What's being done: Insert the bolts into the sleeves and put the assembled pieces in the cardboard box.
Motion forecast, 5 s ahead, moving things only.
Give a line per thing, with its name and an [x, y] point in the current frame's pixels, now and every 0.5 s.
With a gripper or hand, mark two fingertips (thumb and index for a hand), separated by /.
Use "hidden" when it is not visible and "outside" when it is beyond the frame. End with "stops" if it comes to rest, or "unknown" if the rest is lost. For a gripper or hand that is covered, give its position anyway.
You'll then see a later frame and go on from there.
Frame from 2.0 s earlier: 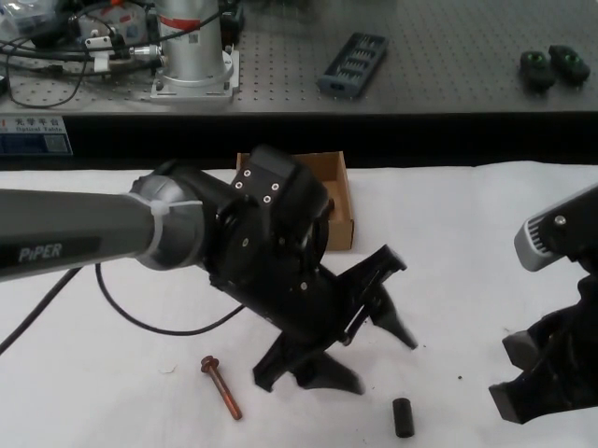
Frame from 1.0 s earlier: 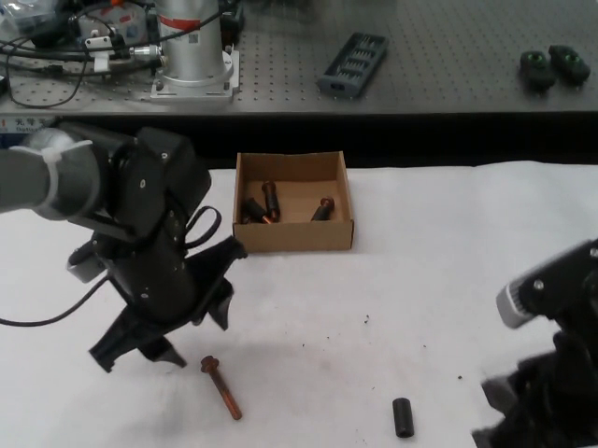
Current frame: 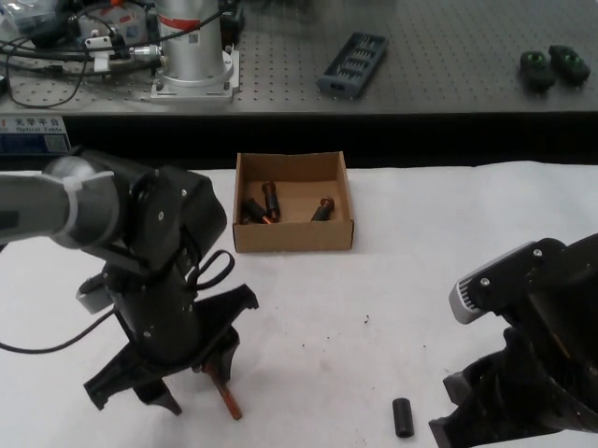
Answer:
copper-coloured bolt: [221, 386] [219, 388] [214, 395] [218, 258] [176, 204] [166, 241] [167, 270] [181, 244] [213, 186] [268, 141] [295, 169]
black cylindrical sleeve: [403, 417] [403, 417] [403, 417] [403, 417] [403, 417] [403, 417] [403, 418] [403, 418] hidden [359, 250] [352, 283]
robot's left gripper: [182, 398]/[219, 372] [193, 397]/[228, 372] [206, 404]/[214, 400] [236, 254]/[244, 251] [174, 198]/[182, 194] [143, 184]/[151, 182] [165, 254]/[172, 253] [166, 255]/[174, 254] [212, 180]/[218, 178] [268, 135]/[272, 133] [296, 159]/[301, 157]
robot's right gripper: [459, 384]/[486, 369] [455, 378]/[482, 364] [455, 378]/[482, 364] [452, 346]/[480, 344] [405, 388]/[438, 394] [405, 397]/[440, 403] [388, 404]/[416, 406] [394, 424]/[408, 424] [386, 402]/[395, 397] [355, 257]/[361, 254] [349, 289]/[354, 284]

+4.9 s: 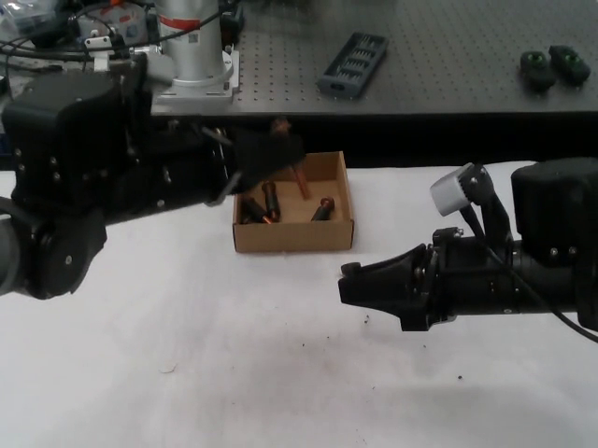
copper-coloured bolt: [292, 159] [303, 210] [257, 267] [280, 267] [304, 267] [297, 265] [292, 266] [296, 268] [296, 268] [299, 290] [300, 295]
black cylindrical sleeve: [353, 282] [349, 287] [330, 302] [331, 316] [332, 330] [332, 333] [331, 330] [333, 334] [319, 354] stops
robot's left gripper: [292, 144]/[296, 142] [313, 195]/[318, 196] [261, 250]/[267, 253] [257, 242]/[263, 246] [307, 265]/[314, 270] [310, 252]/[315, 257] [297, 260]/[301, 264] [299, 255]/[303, 259] [299, 255]/[303, 260] [304, 277]/[307, 282] [303, 279]/[306, 283]
robot's right gripper: [349, 289]/[354, 285] [342, 291]/[347, 285] [331, 312]/[336, 302] [339, 332]/[344, 322] [332, 338]/[335, 328] [329, 348]/[332, 337] [329, 345]/[332, 334] [332, 352]/[335, 342] [314, 368]/[316, 357] stops

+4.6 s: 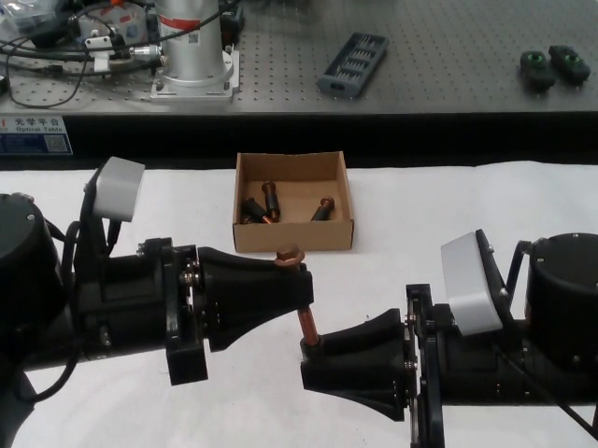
copper-coloured bolt: [300, 295] [300, 295] [300, 295] [306, 296] [317, 298] [317, 220] [296, 170] [300, 178] [296, 197] [290, 217] [290, 217]
black cylindrical sleeve: [315, 356] [315, 354] [315, 352] [317, 334] [320, 306] [316, 211] [295, 164] [299, 169] [296, 191] [290, 216] [290, 216]
robot's left gripper: [304, 282]/[307, 286] [302, 278]/[306, 283] [301, 275]/[304, 279] [314, 308]/[317, 313] [322, 302]/[339, 329] [218, 201]/[263, 218] [159, 198]/[207, 218] [153, 277]/[180, 288] [140, 248]/[162, 254] [77, 193]/[87, 197] [18, 212]/[20, 212]
robot's right gripper: [312, 368]/[314, 357] [312, 364]/[314, 353] [312, 361]/[315, 350] [312, 365]/[315, 355] [321, 347]/[324, 338] [314, 207]/[320, 203] [286, 159]/[292, 159] [298, 173]/[305, 175] [287, 170]/[314, 177] [324, 100]/[326, 100] [426, 199]/[428, 198]

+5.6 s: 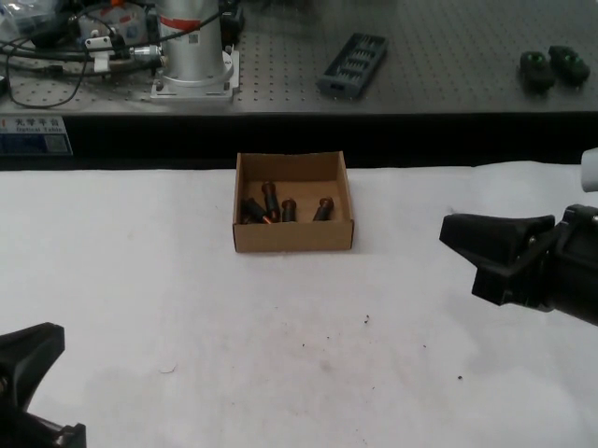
human hand: outside outside outside outside outside outside outside outside outside [19, 101]/[99, 118] [250, 222]/[332, 217]
robot's left gripper: [46, 344]/[48, 344] [47, 344]/[48, 345] outside [12, 421]/[13, 421] stops
robot's right gripper: [454, 226]/[457, 225] [457, 224]/[460, 223] [559, 262]/[561, 261] [576, 291]/[578, 290] stops

